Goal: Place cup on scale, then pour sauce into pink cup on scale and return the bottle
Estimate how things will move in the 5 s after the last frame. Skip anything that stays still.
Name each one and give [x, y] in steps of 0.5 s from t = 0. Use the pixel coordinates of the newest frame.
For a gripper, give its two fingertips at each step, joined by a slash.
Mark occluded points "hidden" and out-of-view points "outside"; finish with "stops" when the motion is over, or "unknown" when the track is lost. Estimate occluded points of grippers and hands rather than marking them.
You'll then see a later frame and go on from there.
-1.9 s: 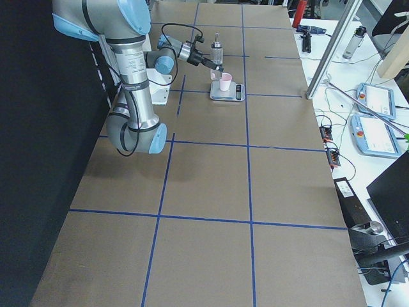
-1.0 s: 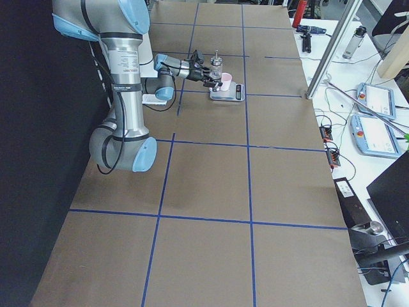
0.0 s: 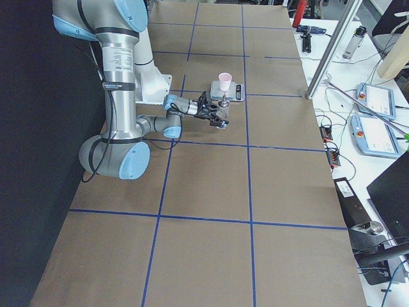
clear glass sauce bottle with metal spout: [223, 113] [224, 118] [225, 123] [226, 127] [225, 129] stops
black two-finger gripper: [228, 123]/[226, 115] [229, 128]/[227, 120] [230, 133]/[227, 125] [230, 137]/[228, 128] [230, 140]/[228, 130] [230, 141]/[227, 131] [230, 141]/[227, 126] [228, 140]/[225, 123] [220, 140]/[218, 124] [213, 140]/[211, 124] [207, 141]/[205, 126]

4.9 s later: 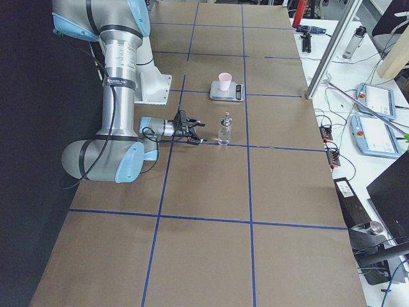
black two-finger gripper: [207, 139]/[205, 125] [208, 145]/[205, 129] [210, 152]/[207, 134] [225, 161]/[223, 148] [240, 169]/[239, 162] [249, 182]/[248, 178] [244, 198]/[244, 194] [231, 210]/[231, 206] [219, 222]/[219, 218] [213, 227]/[213, 222] [213, 226]/[213, 221]

